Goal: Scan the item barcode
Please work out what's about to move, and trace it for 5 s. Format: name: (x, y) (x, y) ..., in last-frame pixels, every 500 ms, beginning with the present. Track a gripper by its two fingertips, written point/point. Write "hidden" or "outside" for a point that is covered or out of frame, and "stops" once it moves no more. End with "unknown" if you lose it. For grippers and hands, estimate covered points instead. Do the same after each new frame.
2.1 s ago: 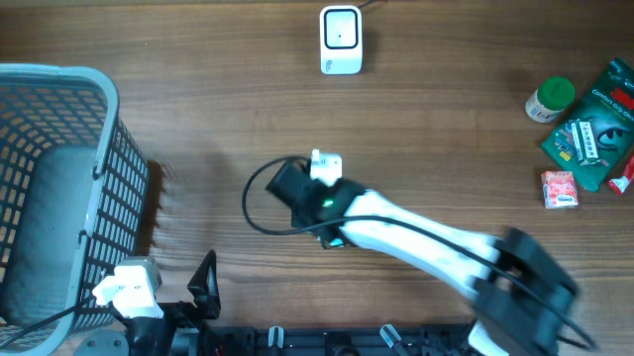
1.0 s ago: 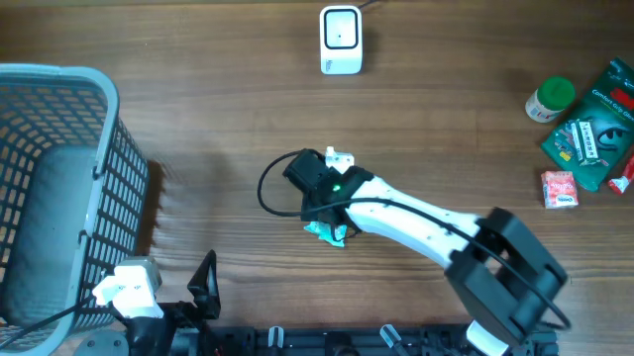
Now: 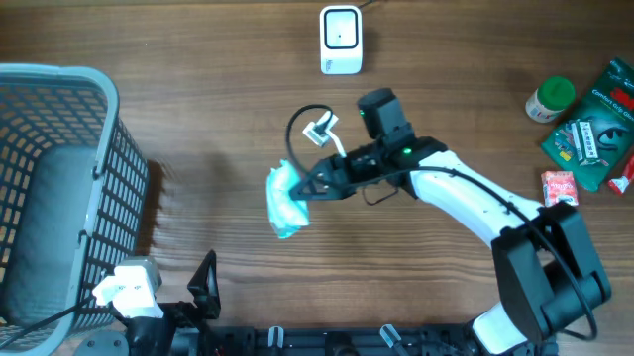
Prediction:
light teal wipes packet: (286, 200) (315, 183) (343, 167) (358, 154) (361, 165) (371, 191) (366, 188) (354, 182) (362, 184) (388, 129) (343, 34)
robot's right gripper: (293, 195)/(293, 195) (329, 169)/(329, 169) (372, 163)/(372, 163) (372, 153)/(372, 153) (372, 179)/(372, 179) (383, 181)/(413, 185) (346, 196)/(379, 192) (334, 185)/(336, 185) (358, 183)/(360, 185) (385, 141)/(388, 142) (352, 5)/(355, 5)

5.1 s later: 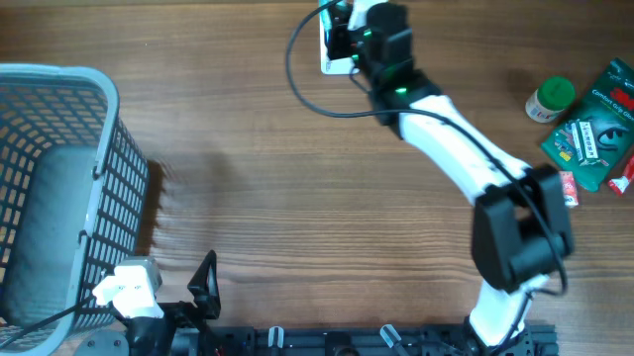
light teal wipes packet: (330, 14) (344, 28) (441, 93) (538, 158) (596, 197) stops
robot's right gripper: (332, 5)/(335, 5) (348, 21)/(351, 21) (584, 119)/(587, 121) (574, 168)/(592, 199) (486, 90)/(522, 116) (493, 151)/(540, 165) (490, 173)/(541, 172) (450, 186)/(490, 178) (456, 182)/(496, 184) (453, 184)/(501, 182) (453, 184)/(503, 181)

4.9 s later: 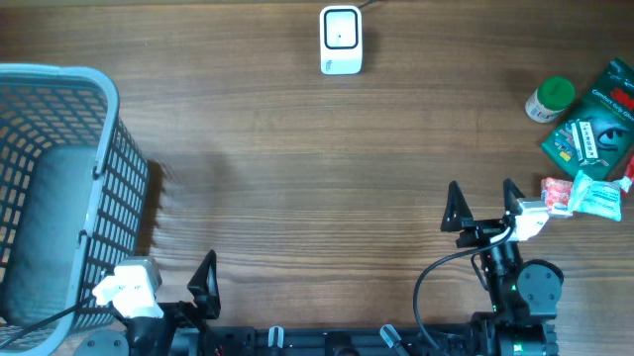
robot's left gripper: (153, 253)/(211, 253) (153, 253)/(211, 253) (153, 253)/(211, 253) (153, 253)/(211, 253) (153, 253)/(211, 253) (148, 231)/(207, 231) (172, 190)/(225, 195) stops

